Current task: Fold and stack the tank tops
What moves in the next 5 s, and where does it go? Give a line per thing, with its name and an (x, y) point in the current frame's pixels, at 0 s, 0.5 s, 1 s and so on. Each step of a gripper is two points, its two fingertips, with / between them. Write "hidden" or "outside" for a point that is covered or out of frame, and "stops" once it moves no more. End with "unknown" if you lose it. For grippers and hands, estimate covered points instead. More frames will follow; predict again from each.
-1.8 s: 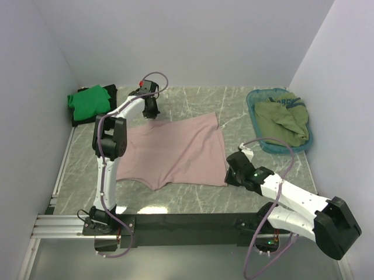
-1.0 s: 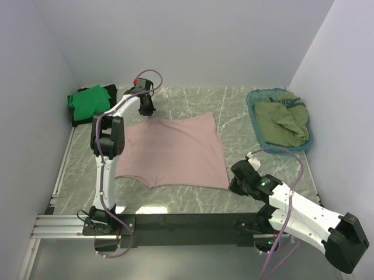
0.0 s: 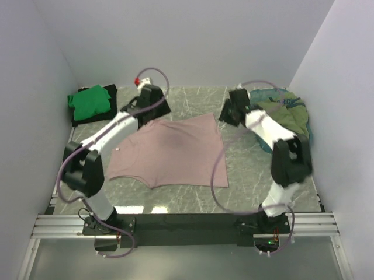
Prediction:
pink tank top: (169, 152) (169, 152) (169, 152) (173, 150) (181, 149) stops
robot's left gripper: (157, 114)/(168, 109) (171, 155)/(178, 152) (171, 163)/(178, 160) (172, 165)/(178, 162) (185, 161)/(191, 159) (178, 152)/(191, 148) (158, 166)/(170, 161) (157, 187)/(169, 181) (160, 183)/(168, 179) (160, 182)/(167, 178) (163, 179)/(163, 179)
robot's right gripper: (220, 120)/(228, 123) (211, 112)/(218, 114) (211, 115)/(213, 115) (216, 109)/(216, 109) (228, 109)/(228, 109) (230, 106)/(239, 109) (238, 137)/(247, 141) (236, 171)/(244, 177) (236, 177)/(243, 183) (236, 180)/(243, 185) (239, 182)/(239, 182)

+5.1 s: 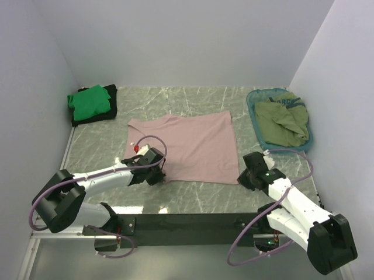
pink tank top: (184, 149) (184, 144) (182, 139) stops
robot's left gripper: (164, 178)/(164, 178) (163, 163)/(163, 163) (163, 146)/(163, 146) (162, 143)/(162, 143) (162, 142)/(165, 140) (149, 133)/(156, 128) (141, 173)/(142, 173) (137, 170)/(139, 168) (128, 154)/(131, 152) (127, 143)/(129, 142) (120, 122)/(127, 115)
robot's right gripper: (239, 181)/(239, 181) (239, 163)/(239, 163) (238, 145)/(238, 145) (236, 137)/(236, 137) (236, 136)/(236, 136) (233, 129)/(239, 133) (213, 131)/(220, 134) (211, 132)/(217, 135) (211, 132)/(217, 134) (210, 133)/(216, 135) (213, 128)/(219, 130)

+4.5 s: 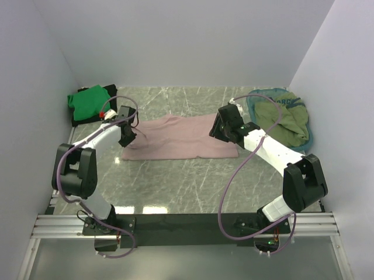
robot's left gripper: (127, 143)/(129, 142) (120, 122)/(127, 115) (145, 113)/(153, 107) (166, 116)/(175, 113) (166, 116)/(174, 114) (168, 116)/(171, 115) (170, 115)/(170, 115) (171, 114)/(171, 114) stops
robot's right gripper: (210, 133)/(216, 135) (213, 128)/(219, 130) (228, 118)/(235, 120) (228, 111)/(236, 113) (228, 113)/(236, 115) (227, 108)/(234, 110) (225, 113)/(232, 114) (226, 113)/(231, 114) (226, 111)/(231, 113) (230, 112)/(230, 112) (231, 115)/(231, 115)

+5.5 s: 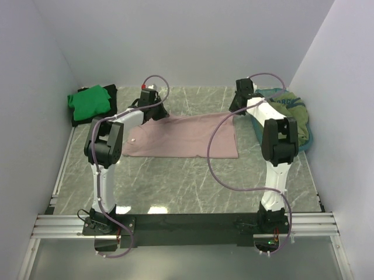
robot's left gripper: (169, 115)/(169, 115) (169, 118)/(169, 118) (166, 126)/(166, 126) (164, 131)/(164, 131) (165, 135)/(165, 135) (162, 137)/(166, 135) (159, 109)/(163, 106) (147, 116)/(150, 113) (142, 122)/(144, 120) (139, 122)/(141, 120) (135, 129)/(136, 127)
robot's right gripper: (233, 112)/(233, 112) (234, 116)/(234, 116) (234, 131)/(234, 131) (236, 134)/(236, 134) (236, 135)/(236, 135) (235, 135)/(237, 136) (234, 130)/(238, 131) (226, 128)/(229, 130) (223, 129)/(226, 131) (222, 130)/(225, 131) (220, 131)/(224, 133)

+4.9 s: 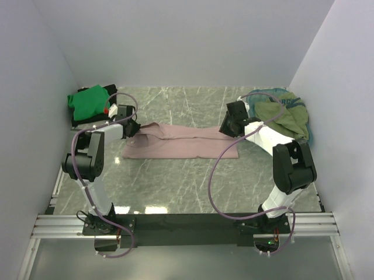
pink tank top: (180, 142) (180, 142) (180, 142) (180, 142) (178, 140) (173, 140) (169, 141) stops
robot's left gripper: (136, 130)/(138, 128) (133, 127)/(134, 125) (129, 123)/(135, 115) (148, 132)/(150, 129) (149, 145)/(151, 143) (149, 125)/(153, 124) (151, 111)/(160, 108) (140, 87)/(150, 81) (150, 158)/(161, 152) (159, 172)/(168, 168) (159, 175)/(159, 175)
robot's right gripper: (221, 130)/(224, 132) (219, 137)/(223, 139) (219, 140)/(222, 142) (224, 136)/(229, 138) (222, 152)/(227, 153) (189, 172)/(193, 172) (158, 176)/(164, 176) (175, 141)/(184, 140) (199, 161)/(208, 161) (191, 164)/(200, 164) (189, 169)/(197, 169)

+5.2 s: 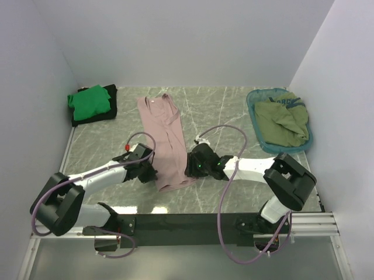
pink tank top: (166, 142) (162, 144) (161, 145) (161, 145) (162, 149) (163, 157) (163, 158) (163, 158) (163, 159) stops
robot's left gripper: (156, 177)/(156, 177) (144, 178)/(149, 175) (145, 187)/(151, 183) (147, 191)/(149, 189) (150, 193)/(150, 193) (139, 205)/(155, 195) (134, 203)/(150, 194) (132, 208)/(147, 201) (144, 205)/(146, 204) (158, 201)/(162, 200) (147, 202)/(158, 196)
robot's right gripper: (186, 173)/(193, 173) (181, 182)/(189, 181) (181, 183)/(189, 182) (182, 185)/(184, 185) (188, 189)/(188, 189) (187, 197)/(193, 196) (187, 198)/(195, 197) (177, 202)/(184, 201) (179, 199)/(185, 198) (202, 188)/(209, 188) (195, 189)/(200, 187)

